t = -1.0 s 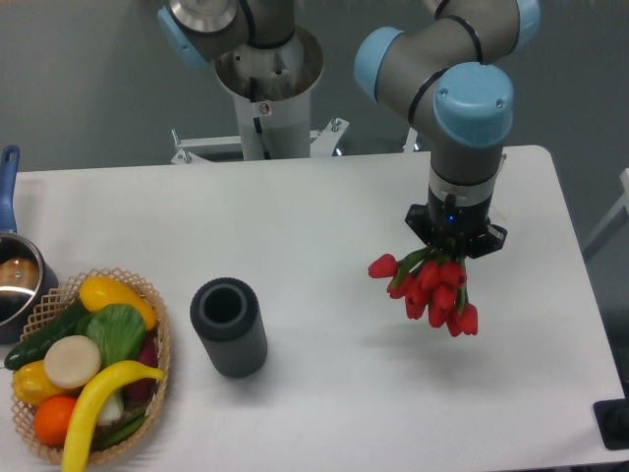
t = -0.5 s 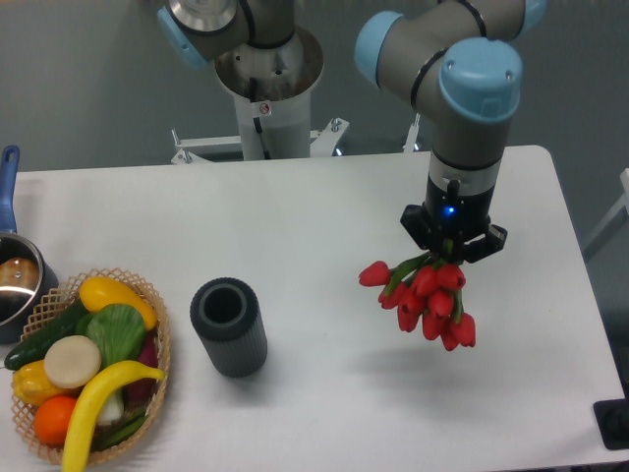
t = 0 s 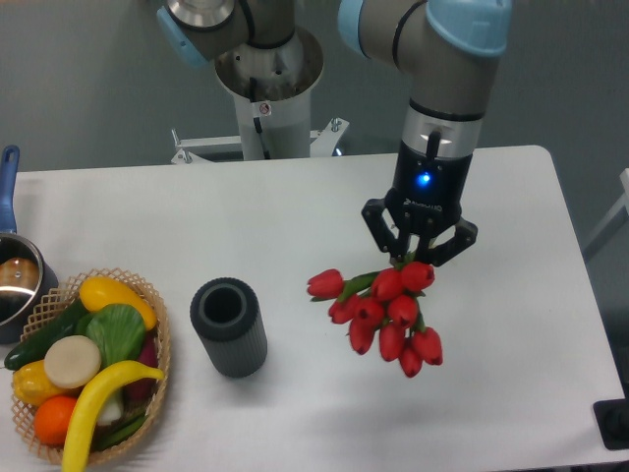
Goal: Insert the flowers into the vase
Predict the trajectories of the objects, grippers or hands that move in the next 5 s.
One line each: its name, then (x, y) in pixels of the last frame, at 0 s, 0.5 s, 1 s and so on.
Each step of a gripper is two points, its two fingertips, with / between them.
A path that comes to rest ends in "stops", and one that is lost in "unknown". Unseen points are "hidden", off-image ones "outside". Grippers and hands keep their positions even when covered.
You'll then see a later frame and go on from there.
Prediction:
red tulip bouquet: (383, 310) (311, 310) (263, 272) (226, 246) (199, 230) (184, 235) (182, 258) (178, 279) (163, 316) (183, 298) (193, 297)
gripper: (405, 282)/(405, 282) (339, 297)/(339, 297) (282, 277)/(280, 275) (259, 238)/(253, 233) (225, 228)/(219, 221) (204, 250)/(198, 243) (208, 267)/(202, 259) (210, 293)/(202, 282) (221, 314)/(192, 273) (247, 299)/(203, 243) (316, 263)/(261, 212)

